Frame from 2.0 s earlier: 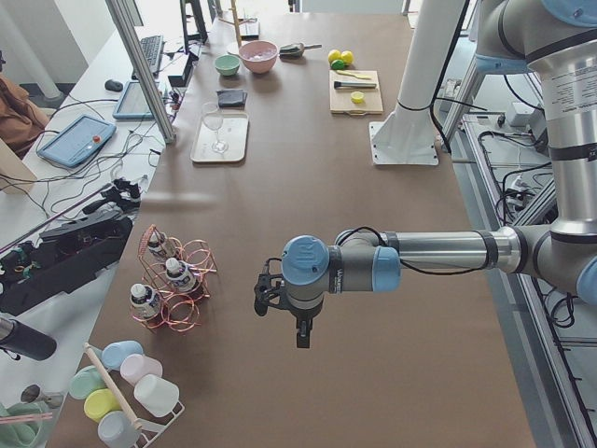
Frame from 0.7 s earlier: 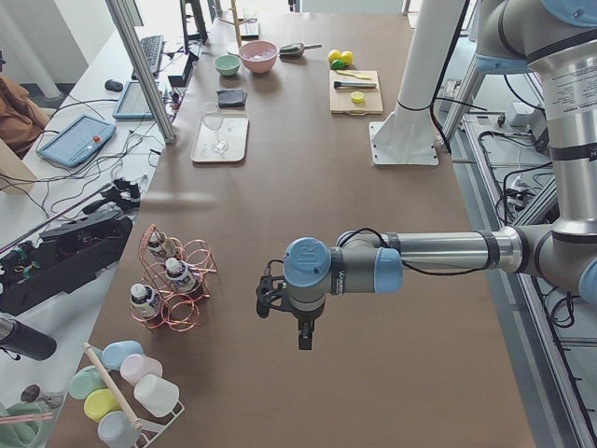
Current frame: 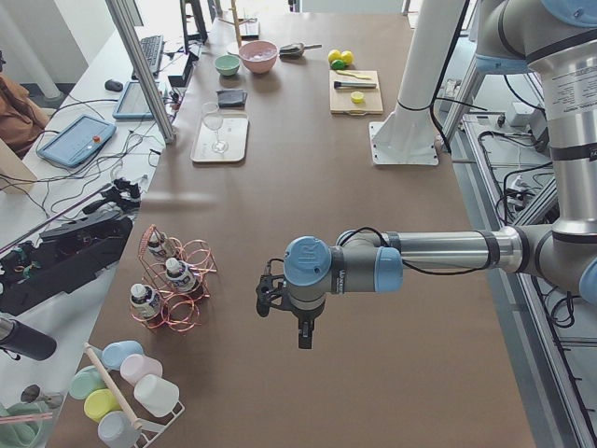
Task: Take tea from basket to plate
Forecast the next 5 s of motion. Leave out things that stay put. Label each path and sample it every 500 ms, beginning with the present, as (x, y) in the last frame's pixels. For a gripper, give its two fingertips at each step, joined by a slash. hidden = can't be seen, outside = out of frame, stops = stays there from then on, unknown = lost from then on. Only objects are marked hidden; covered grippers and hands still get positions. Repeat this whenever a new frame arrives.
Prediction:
robot's left gripper: (306, 340)/(308, 305) (306, 340)/(308, 305) (305, 340)/(308, 305) (305, 339)/(306, 304) (275, 329)/(270, 294) (247, 317)/(229, 286) (199, 287)/(169, 264) (167, 266)/(131, 251) (166, 249)/(131, 238) (160, 249)/(125, 239) (163, 254)/(131, 246)
robot's right gripper: (292, 11)/(294, 4) (292, 11)/(294, 4) (289, 11)/(290, 3) (287, 20)/(285, 12) (282, 31)/(276, 25) (273, 38)/(263, 34) (269, 45)/(254, 41) (263, 43)/(246, 39) (259, 43)/(242, 38) (268, 52)/(251, 50) (286, 56)/(267, 56)

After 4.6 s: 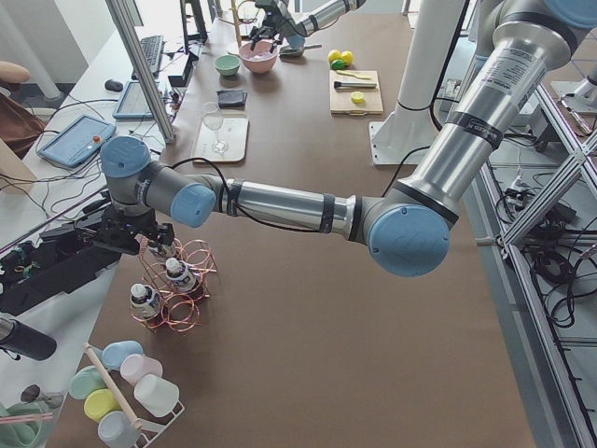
copper wire bottle basket: (174, 282) (174, 282) (174, 282) (185, 273) (220, 242) (255, 212) (280, 178) (299, 141) (308, 126) (310, 120) (306, 120)
tea bottle with white cap: (162, 250) (163, 250) (164, 250) (174, 241) (206, 213) (239, 185) (264, 154) (286, 122) (296, 110) (299, 104) (296, 104)
tea bottle with white cap: (147, 304) (147, 304) (147, 304) (158, 295) (194, 263) (230, 232) (260, 197) (286, 159) (297, 142) (299, 135) (294, 133)
tea bottle with white cap: (184, 279) (184, 279) (184, 279) (195, 269) (230, 238) (265, 207) (290, 173) (311, 137) (320, 122) stops
robot's left gripper: (160, 250)/(125, 240) (163, 253)/(132, 246) (159, 250)/(138, 245) (152, 244)/(144, 242) (179, 201)/(171, 199) (243, 152)/(236, 150) (287, 117)/(281, 117) (298, 95)/(292, 95) (305, 83)/(299, 83) stops
robot's right gripper: (271, 53)/(253, 51) (287, 57)/(268, 57) (290, 59)/(271, 60) (291, 60)/(272, 61) (291, 61)/(272, 62) (291, 61)/(272, 62) (291, 61)/(272, 62) (291, 61)/(272, 62) (294, 64)/(274, 65) stops

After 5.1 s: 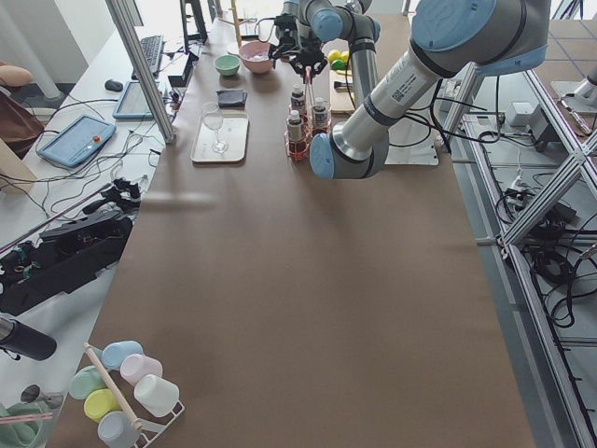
tea bottle with white cap: (298, 105) (299, 105) (300, 105) (300, 105) (300, 105) (300, 105) (299, 103) (294, 98) (290, 92) (284, 78) (276, 61)
robot's right gripper: (295, 69)/(275, 69) (298, 75)/(277, 75) (308, 78)/(286, 78) (315, 82)/(294, 82) (317, 88)/(296, 87) (316, 94)/(296, 90) (312, 93)/(296, 90) (304, 91)/(296, 89) (297, 79)/(289, 77) (287, 54)/(279, 53) (276, 36)/(268, 34)

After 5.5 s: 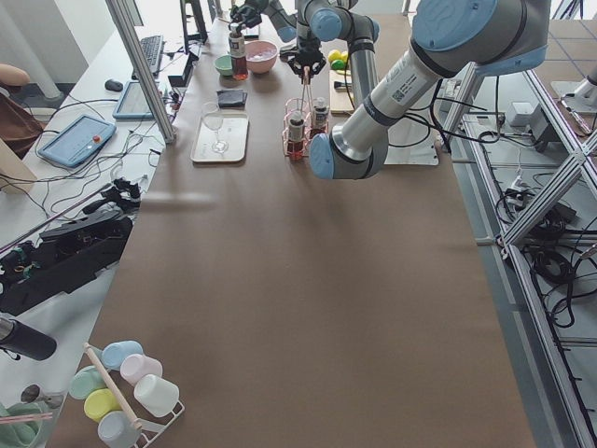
copper wire bottle basket: (305, 121) (305, 121) (294, 129) (283, 138) (268, 153) (243, 189) (222, 212) (202, 234) (186, 251) stops
tea bottle with white cap: (238, 53) (228, 57) (226, 73) (224, 90) (223, 104) hidden hidden hidden (224, 106) stops
tea bottle with white cap: (296, 135) (296, 135) (284, 143) (271, 152) (254, 167) (225, 205) (202, 230) (180, 253) (161, 272) (159, 271) (156, 270)
tea bottle with white cap: (319, 119) (319, 119) (309, 128) (298, 137) (283, 152) (258, 186) (237, 209) (216, 231) (198, 248) (196, 246) (194, 244)
robot's left gripper: (308, 85)/(302, 85) (305, 83)/(300, 83) (301, 83)/(295, 83) (291, 96)/(285, 95) (265, 114)/(258, 113) (238, 146)/(231, 146) (207, 175)/(200, 175) (177, 209)/(170, 208) (166, 223)/(159, 222) stops
robot's right gripper: (241, 32)/(234, 29) (217, 46)/(212, 42) (213, 68)/(209, 64) (214, 80)/(210, 76) (219, 88)/(215, 84) (221, 89)/(215, 83) (224, 84)/(213, 74) (219, 67)/(207, 57) (221, 55)/(212, 48) (234, 52)/(230, 46) (261, 47)/(261, 40)

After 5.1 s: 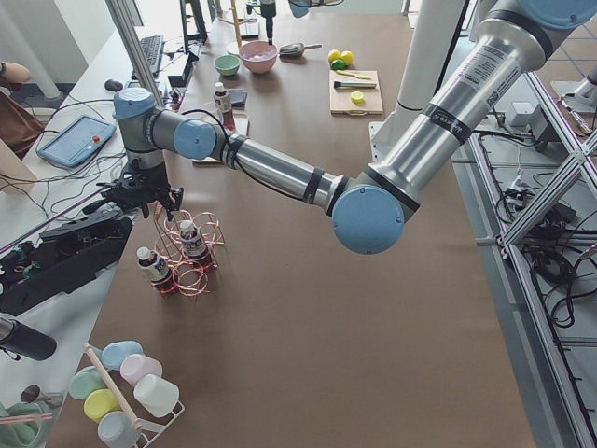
robot's left gripper: (168, 221)/(152, 219) (180, 206)/(147, 200) (226, 212)/(197, 198) (263, 241)/(242, 218) (263, 274)/(256, 245) (277, 311)/(276, 279) (287, 332)/(285, 299) stops
robot's right gripper: (268, 46)/(268, 38) (286, 36)/(289, 28) (290, 27)/(295, 19) (295, 20)/(298, 12) stops

